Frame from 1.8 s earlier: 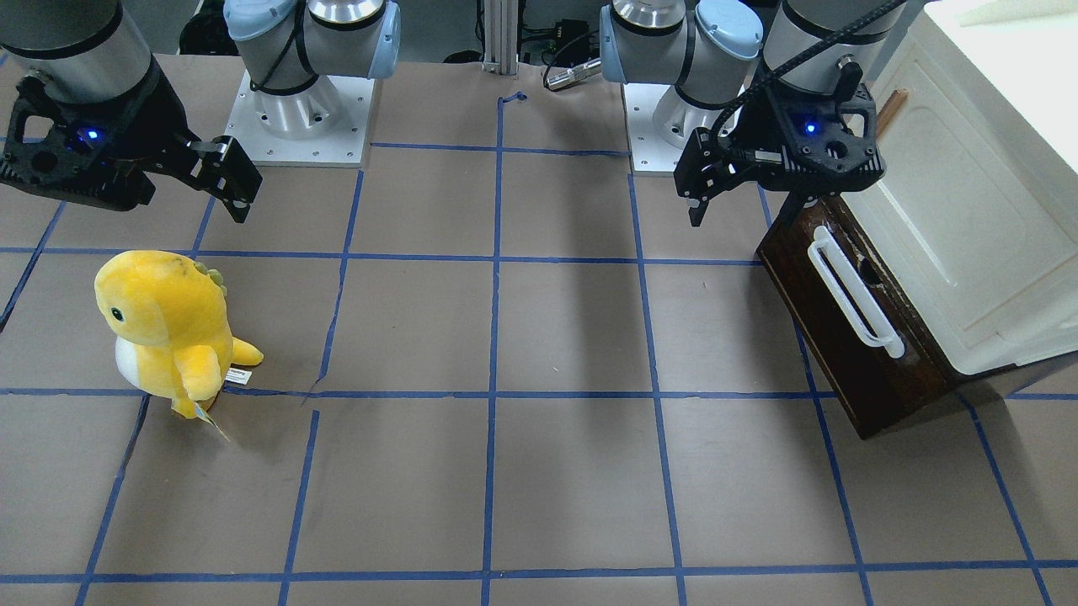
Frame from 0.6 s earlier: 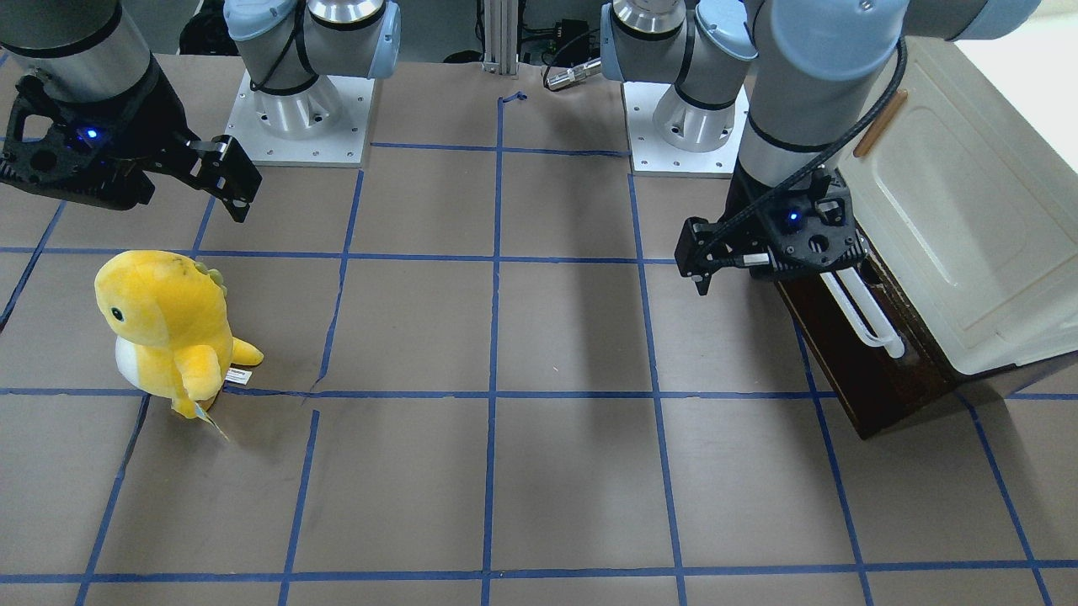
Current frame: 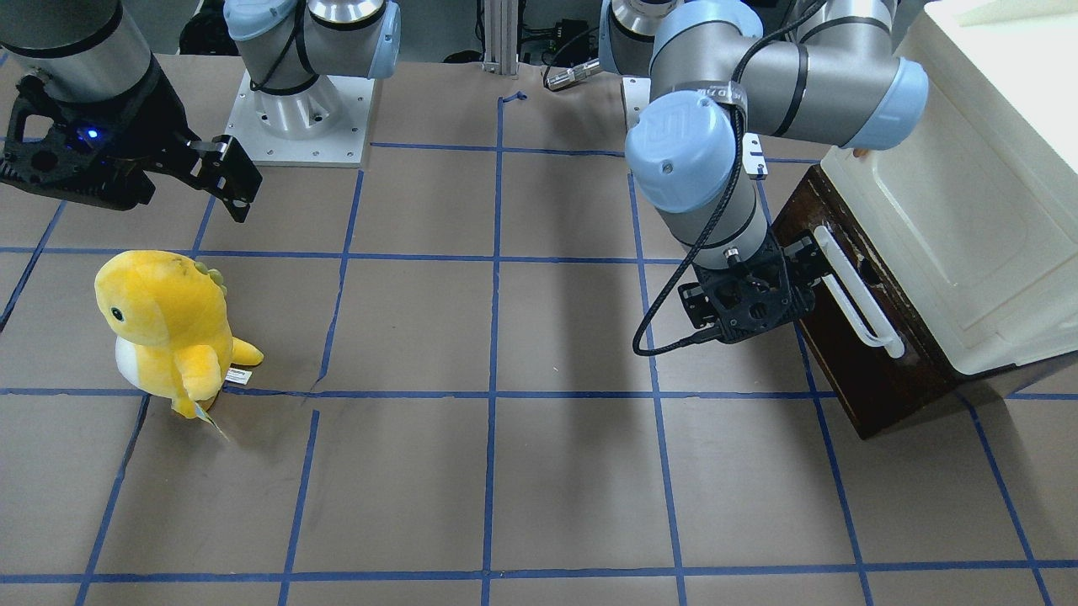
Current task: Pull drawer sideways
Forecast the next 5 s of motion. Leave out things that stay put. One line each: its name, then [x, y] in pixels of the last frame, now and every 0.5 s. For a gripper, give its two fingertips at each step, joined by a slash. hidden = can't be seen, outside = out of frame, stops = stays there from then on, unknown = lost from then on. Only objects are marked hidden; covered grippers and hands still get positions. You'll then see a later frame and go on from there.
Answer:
robot's left gripper: [805, 294]/[733, 324] [838, 293]/[776, 324] [854, 296]/[797, 323] [874, 307]/[822, 330] [892, 305]/[844, 325] [887, 308]/[841, 327] [875, 310]/[846, 321] [875, 308]/[853, 316] [872, 309]/[855, 316] [868, 312]/[856, 317] [864, 315]/[852, 320]

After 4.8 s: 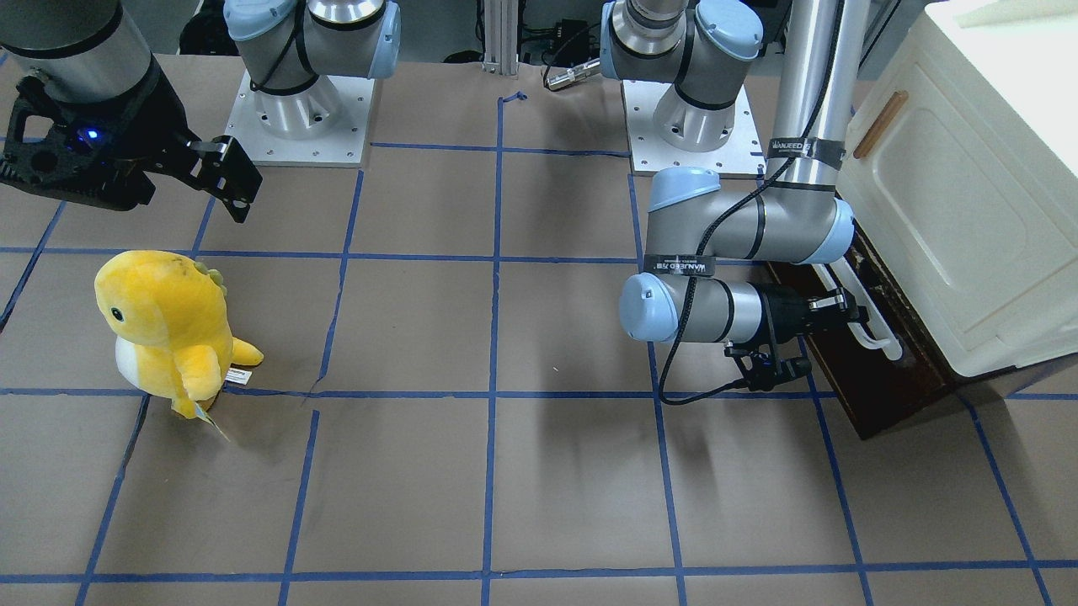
dark brown drawer with white handle: [901, 293] [896, 294] [890, 296] [881, 298] [868, 301] [859, 304] [852, 306] [844, 308] stops
robot's left gripper: [867, 314]/[855, 318] [860, 318]/[848, 323] [854, 321]/[842, 325] [845, 329]/[833, 333] [833, 335]/[822, 339] [818, 341]/[806, 345] [811, 344]/[799, 348] [805, 347]/[794, 350] [803, 347]/[791, 351] [813, 340]/[781, 348] [804, 338]/[749, 349]

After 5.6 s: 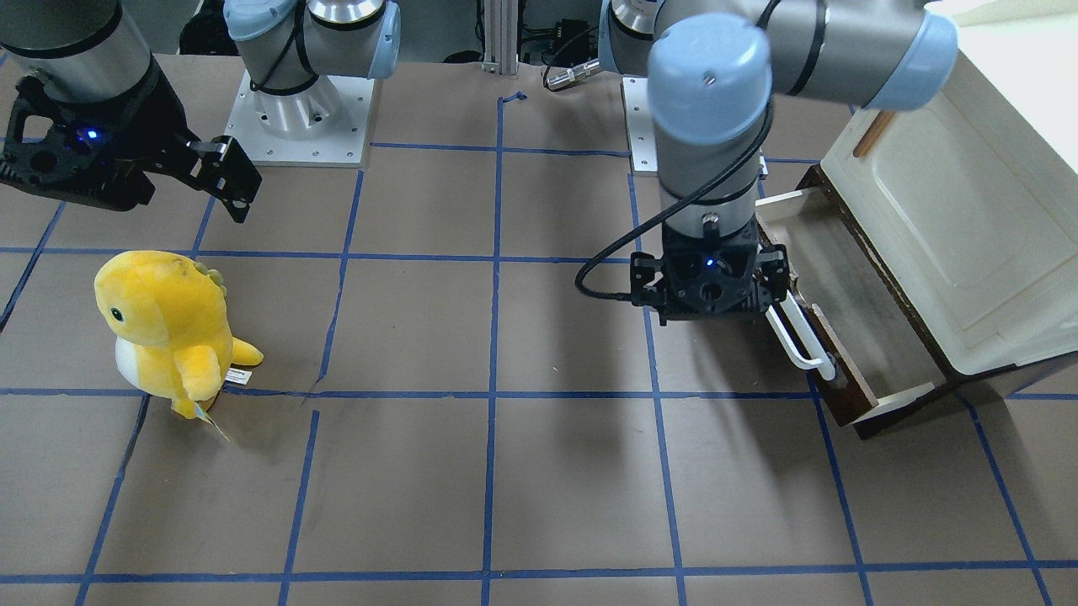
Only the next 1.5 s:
robot's left gripper: [748, 318]/[671, 321] [793, 228]/[710, 229] [802, 196]/[718, 194] [811, 199]/[726, 198]

